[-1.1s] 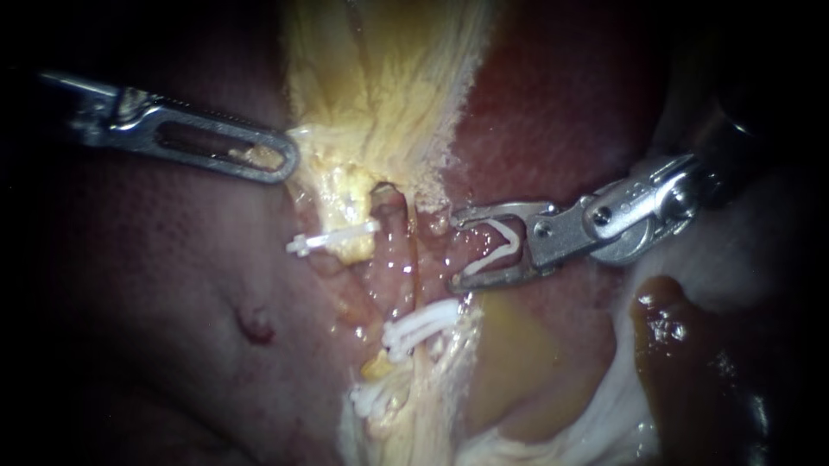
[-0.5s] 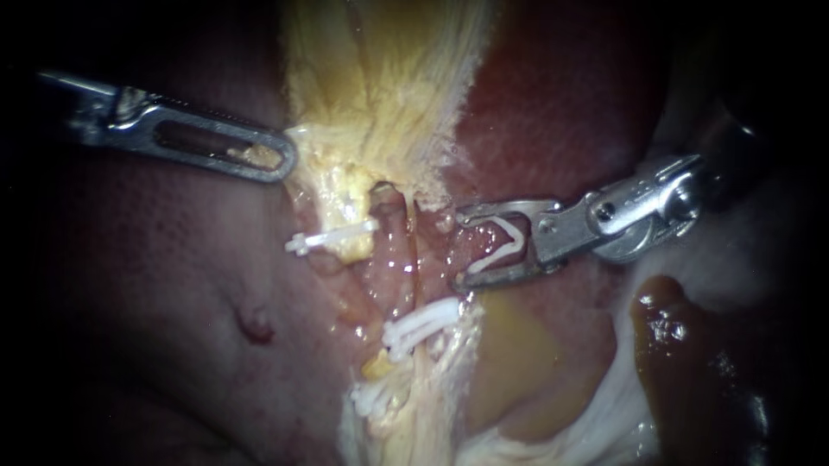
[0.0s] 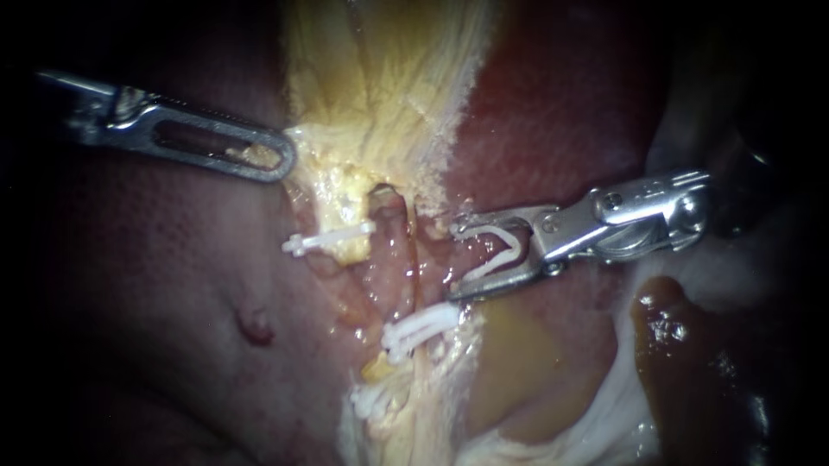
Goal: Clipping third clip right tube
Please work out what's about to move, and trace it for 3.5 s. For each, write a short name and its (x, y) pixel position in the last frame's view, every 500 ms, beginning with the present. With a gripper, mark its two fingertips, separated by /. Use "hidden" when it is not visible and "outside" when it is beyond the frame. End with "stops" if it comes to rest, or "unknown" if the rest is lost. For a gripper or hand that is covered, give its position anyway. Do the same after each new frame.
white surgical clip: (492, 255) (478, 267) (464, 272) (446, 270) (429, 268) stops
right gripper: (452, 228)/(447, 294) (434, 242)/(437, 308) (421, 246)/(421, 312) (402, 244)/(404, 307) (382, 242)/(386, 302) (371, 244)/(380, 305) (367, 250)/(382, 311) (371, 256)/(386, 304)

